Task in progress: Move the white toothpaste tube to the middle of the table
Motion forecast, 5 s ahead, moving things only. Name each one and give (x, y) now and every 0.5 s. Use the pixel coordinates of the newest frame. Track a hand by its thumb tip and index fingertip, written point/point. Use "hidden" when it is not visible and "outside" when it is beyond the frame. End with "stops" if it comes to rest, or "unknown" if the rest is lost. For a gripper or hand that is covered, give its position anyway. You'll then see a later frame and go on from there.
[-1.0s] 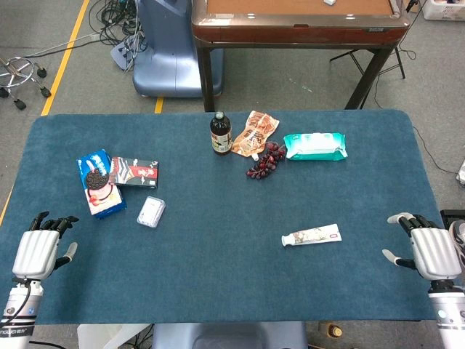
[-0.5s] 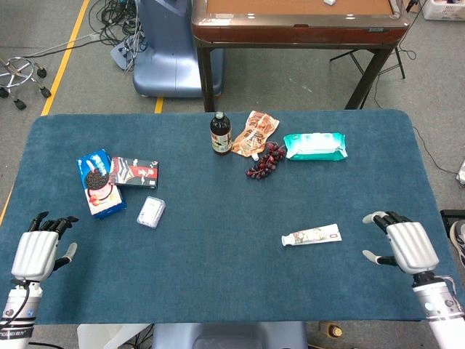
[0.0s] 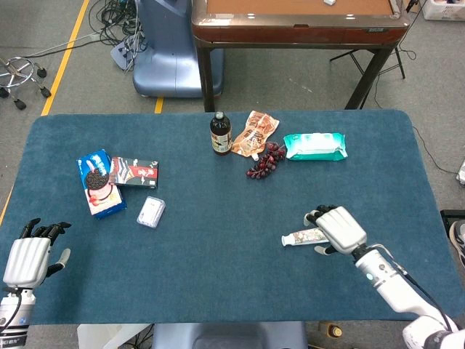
white toothpaste tube: (312, 236) (312, 236) (312, 235) (312, 234) (312, 232) (297, 227) (269, 222) (243, 219) (236, 219) stops
left robot hand: (68, 249)/(70, 225) (64, 252)/(65, 228) (62, 253)/(64, 229) (61, 254)/(63, 230) (65, 253)/(67, 229) (92, 242)/(97, 218) (131, 240)/(147, 218) (166, 248)/(190, 225) (178, 251)/(205, 229) stops
right robot hand: (315, 248)/(306, 223) (305, 246)/(295, 225) (301, 245)/(293, 227) (301, 243)/(294, 229) (301, 241)/(294, 229) (286, 235)/(277, 225) (259, 231)/(248, 221) (231, 231)/(219, 222) (224, 231)/(211, 221) stops

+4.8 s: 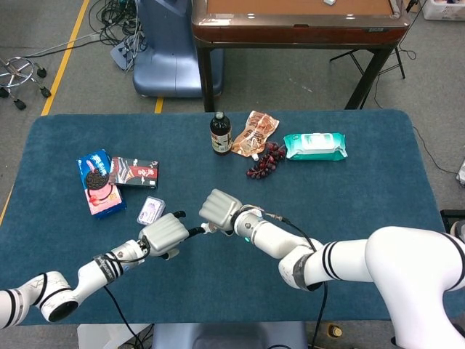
white toothpaste tube: (234, 220) (235, 222) (238, 223) (236, 224) (234, 226) (248, 224) (256, 227) (252, 226) (240, 224) stops
left robot hand: (178, 251)/(204, 230) (180, 250)/(207, 230) (183, 251)/(210, 230) (183, 251)/(207, 233) (183, 252)/(204, 235) (170, 248)/(196, 226) (147, 238)/(170, 211) (135, 236)/(155, 207) (130, 234)/(148, 204) (107, 223)/(117, 190) (81, 227)/(82, 194)
right robot hand: (221, 230)/(209, 221) (222, 231)/(209, 220) (224, 232)/(210, 220) (223, 232)/(209, 220) (220, 234)/(206, 220) (233, 230)/(221, 215) (243, 231)/(234, 217) (239, 229)/(230, 216) (240, 232)/(214, 202) (282, 211)/(263, 167) (343, 219)/(340, 174)

